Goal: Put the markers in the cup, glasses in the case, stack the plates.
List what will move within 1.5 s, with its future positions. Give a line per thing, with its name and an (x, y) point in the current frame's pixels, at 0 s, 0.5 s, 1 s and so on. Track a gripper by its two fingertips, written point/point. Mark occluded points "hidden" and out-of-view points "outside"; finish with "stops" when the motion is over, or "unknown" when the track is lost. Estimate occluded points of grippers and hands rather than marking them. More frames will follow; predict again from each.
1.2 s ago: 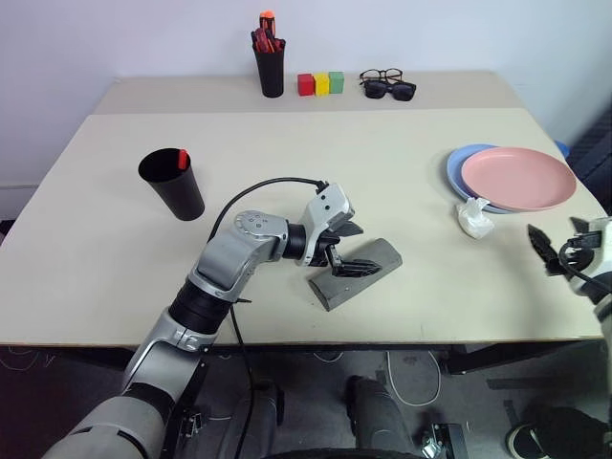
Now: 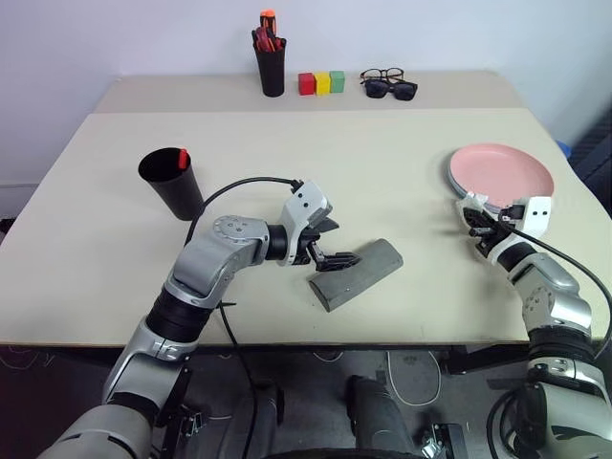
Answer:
crumpled white tissue: (473, 212) (479, 193) (477, 186) (475, 180)
left gripper: (338, 226)/(361, 258) (311, 226)/(335, 256) (276, 226)/(304, 254) (238, 230)/(269, 256)
right gripper: (464, 208)/(478, 207) (481, 214)/(497, 208) (494, 234)/(517, 222) (522, 271)/(552, 254)

